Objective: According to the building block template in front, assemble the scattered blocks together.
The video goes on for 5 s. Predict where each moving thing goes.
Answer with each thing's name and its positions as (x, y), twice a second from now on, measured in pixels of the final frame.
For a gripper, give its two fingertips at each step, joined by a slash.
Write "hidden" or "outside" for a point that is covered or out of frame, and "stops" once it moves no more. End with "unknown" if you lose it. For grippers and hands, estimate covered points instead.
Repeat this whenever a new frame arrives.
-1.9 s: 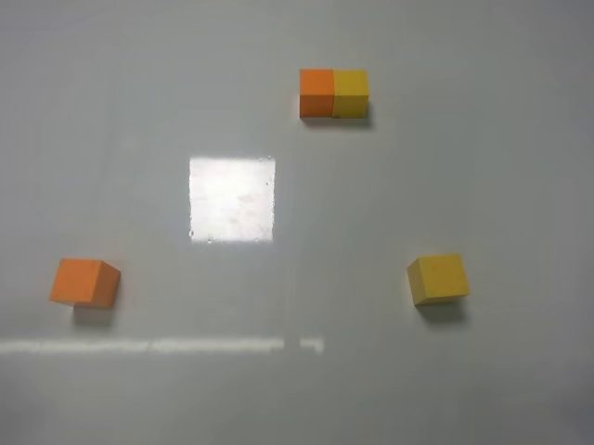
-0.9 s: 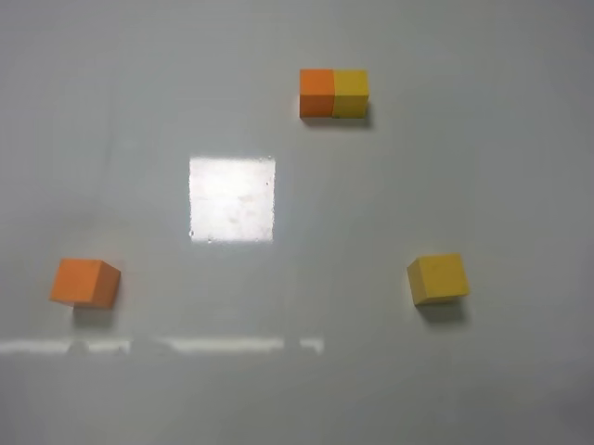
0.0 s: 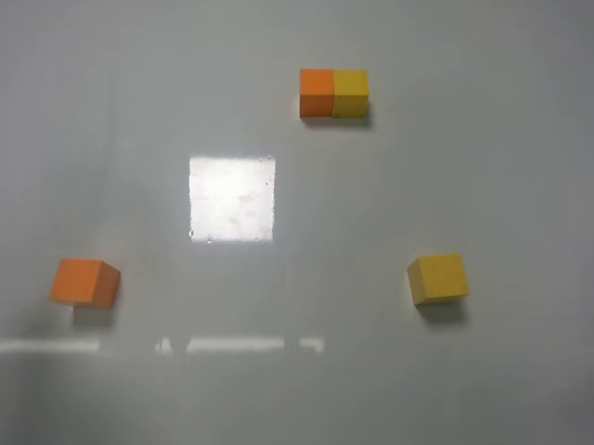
orange cube: (85, 283) (85, 283) (85, 283) (85, 283) (86, 283) (126, 199) (226, 167) hidden hidden hidden hidden
left gripper: outside outside outside (84, 326)/(104, 246) (82, 314)/(98, 258) (130, 226)/(138, 184) (235, 194)/(237, 154) (286, 213)/(287, 175) (288, 219)/(289, 183) (289, 227)/(288, 175) (243, 185)/(250, 127)

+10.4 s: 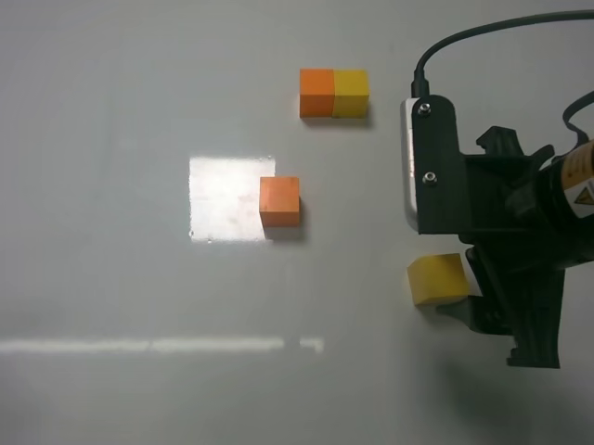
yellow cube: (438, 279) (438, 279) (438, 279) (438, 279) (435, 277) (445, 230) (423, 190) (372, 183) (349, 181) (337, 187) (328, 193)
right gripper: (438, 310)/(433, 225) (434, 311)/(422, 234) (438, 311)/(428, 235) (442, 311)/(433, 236) (435, 301)/(432, 259) (445, 255)/(444, 209) (423, 216)/(425, 169) (375, 206)/(377, 163) (352, 203)/(354, 162) (341, 208)/(343, 169) (332, 214)/(334, 177)

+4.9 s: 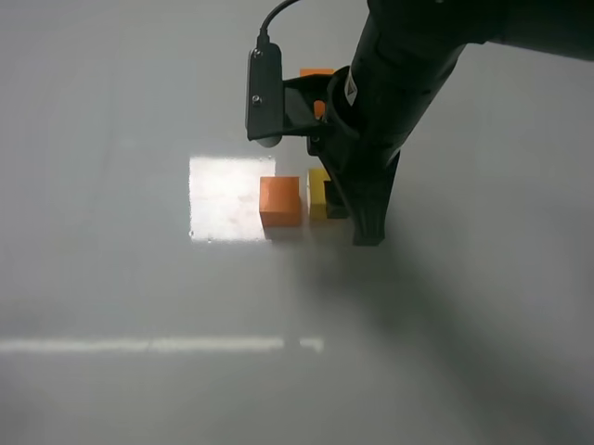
orange cube: (279, 201) (279, 201) (279, 202) (278, 202) (277, 203) (277, 203) (277, 203) (277, 201) (278, 200) (294, 191) (313, 188)
yellow cube: (329, 194) (326, 192) (320, 198) (317, 202) (316, 202) (316, 202) hidden hidden hidden hidden hidden
right gripper: (332, 214)/(334, 177) (328, 214)/(330, 177) (324, 219)/(326, 183) (320, 222)/(322, 186) (317, 227)/(319, 179) (307, 227)/(311, 165) (293, 227)/(298, 165) (293, 227)/(297, 180) (295, 223)/(298, 185) (313, 214)/(315, 174) (331, 212)/(334, 172)

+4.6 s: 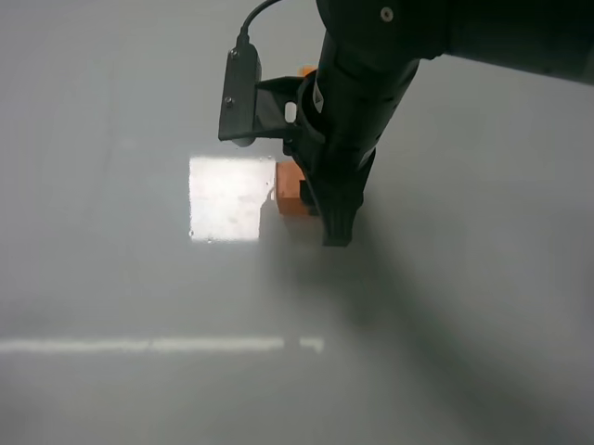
orange cube: (297, 189) (316, 188) (308, 194) stops
right gripper: (316, 212)/(318, 172) (333, 211)/(336, 172) (325, 219)/(328, 180) (324, 224)/(328, 171) (327, 218)/(331, 154) (363, 166)/(371, 103) (467, 96)/(483, 52) outside outside outside outside

